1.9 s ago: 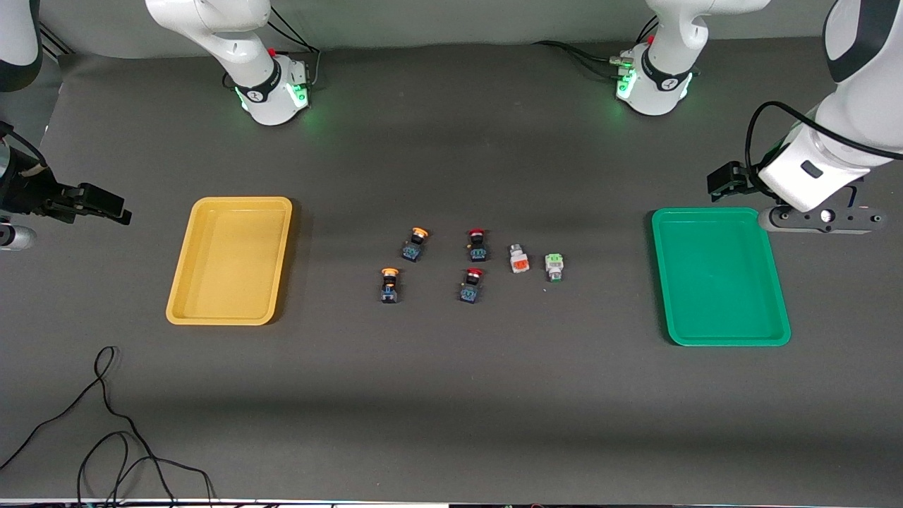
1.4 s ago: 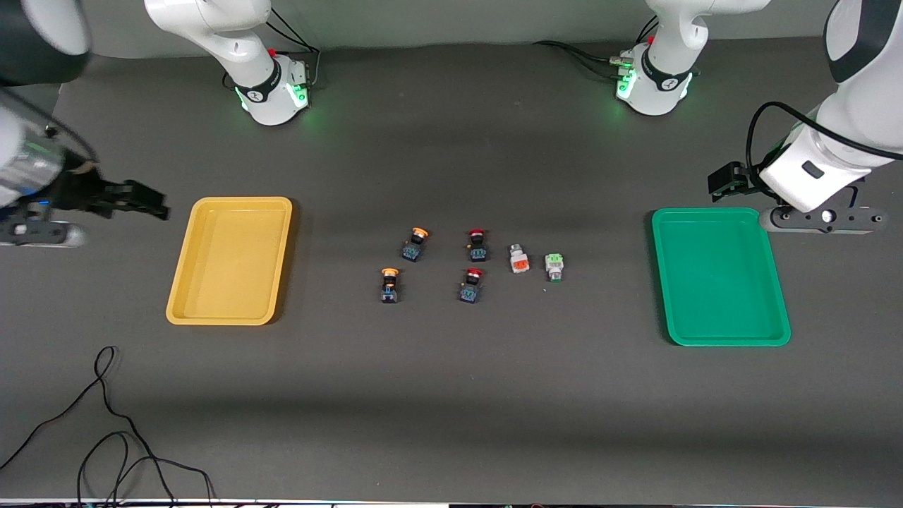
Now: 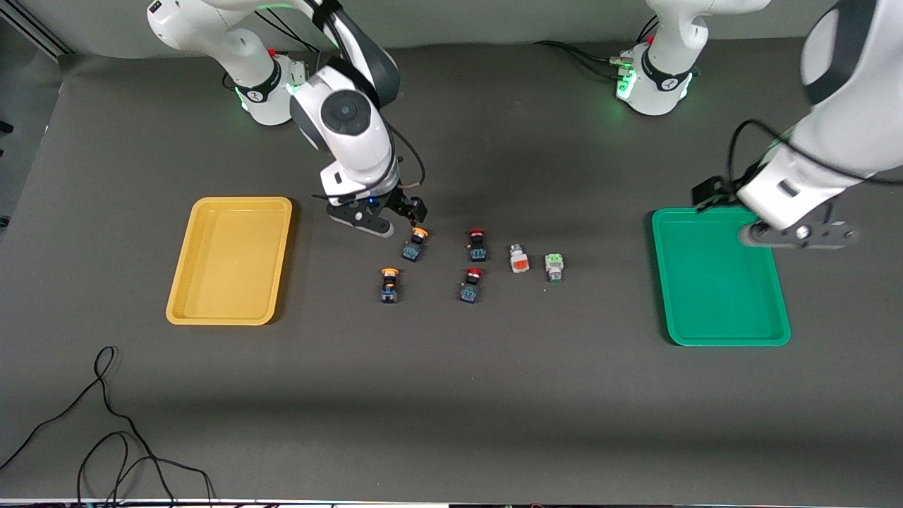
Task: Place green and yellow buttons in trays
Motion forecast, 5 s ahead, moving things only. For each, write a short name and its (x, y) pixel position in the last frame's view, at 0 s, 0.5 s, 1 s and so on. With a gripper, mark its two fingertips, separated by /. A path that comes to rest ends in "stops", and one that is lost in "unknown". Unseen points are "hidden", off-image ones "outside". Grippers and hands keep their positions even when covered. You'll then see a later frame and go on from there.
yellow-capped black button: (415, 244) (415, 244) (415, 244) (416, 243) (362, 242) (229, 258) (189, 269) (201, 274) (208, 277) stops
white and green button: (555, 265) (555, 265) (555, 265) (555, 265) hidden hidden hidden hidden (753, 265) (747, 269) (741, 272)
robot's left gripper: (702, 207)/(759, 208) (617, 263)/(663, 262) (572, 275)/(612, 273) (554, 270)/(591, 267) (543, 266)/(579, 262) (541, 265)/(570, 263) (560, 264)/(576, 262) (666, 249)/(687, 248) (765, 270)/(784, 271) (740, 273)/(757, 275) (731, 271)/(750, 274)
robot's right gripper: (375, 210)/(412, 223) (389, 236)/(422, 247) (400, 248)/(423, 256) (404, 251)/(418, 255) (369, 242)/(387, 247) (219, 275)/(239, 274) (145, 281)/(163, 278) (193, 280)/(207, 279) (183, 284)/(217, 281) (151, 289)/(191, 285) (240, 285)/(282, 286)

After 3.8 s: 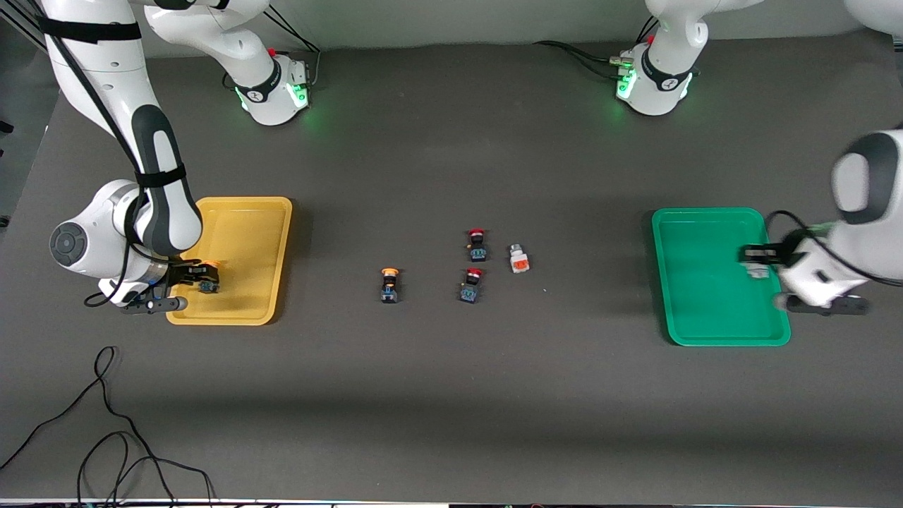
yellow-capped black button: (389, 285) (389, 285) (389, 285) (389, 285) (389, 285) (389, 285) (389, 285) (390, 283) (365, 264) (282, 259) (237, 263)
white and green button: (756, 264) (750, 267) (744, 271) (738, 274) (739, 275) hidden (739, 275) (739, 275) (739, 275) (739, 275) hidden
robot's left gripper: (741, 258)/(762, 258) (749, 274)/(766, 276) (736, 272)/(752, 274) (728, 270)/(761, 275) (719, 247)/(762, 255) (609, 246)/(654, 244) (535, 256)/(574, 251) (508, 262)/(544, 255) (501, 263)/(535, 258) (511, 264)/(527, 261) (558, 261)/(576, 258)
robot's right gripper: (191, 281)/(214, 279) (171, 289)/(208, 285) (178, 287)/(220, 285) (325, 277)/(365, 279) (363, 281)/(402, 285) (367, 303)/(403, 307) (376, 303)/(400, 305) (381, 299)/(394, 300) (367, 284)/(381, 286) (275, 284)/(290, 282) (218, 284)/(232, 282)

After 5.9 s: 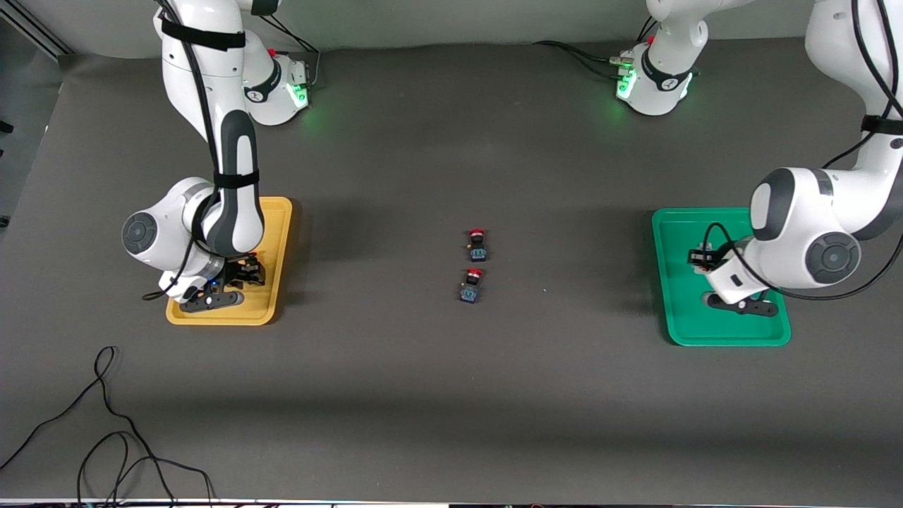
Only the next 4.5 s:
white and orange button: (703, 260) (685, 261) stops
robot's left gripper: (692, 260)/(710, 263) (675, 264)/(691, 266) (678, 262)/(709, 267) (757, 219)/(813, 225) (771, 207)/(831, 215) (769, 210)/(828, 217) (736, 213)/(795, 218) (722, 215)/(781, 219) stops
robot's right gripper: (241, 285)/(260, 281) (227, 292)/(262, 285) (199, 286)/(241, 278) (169, 270)/(217, 260) (157, 257)/(207, 250) (125, 244)/(174, 239) (90, 221)/(138, 218) (84, 209)/(133, 206) (78, 211)/(130, 207) (76, 211)/(127, 207)

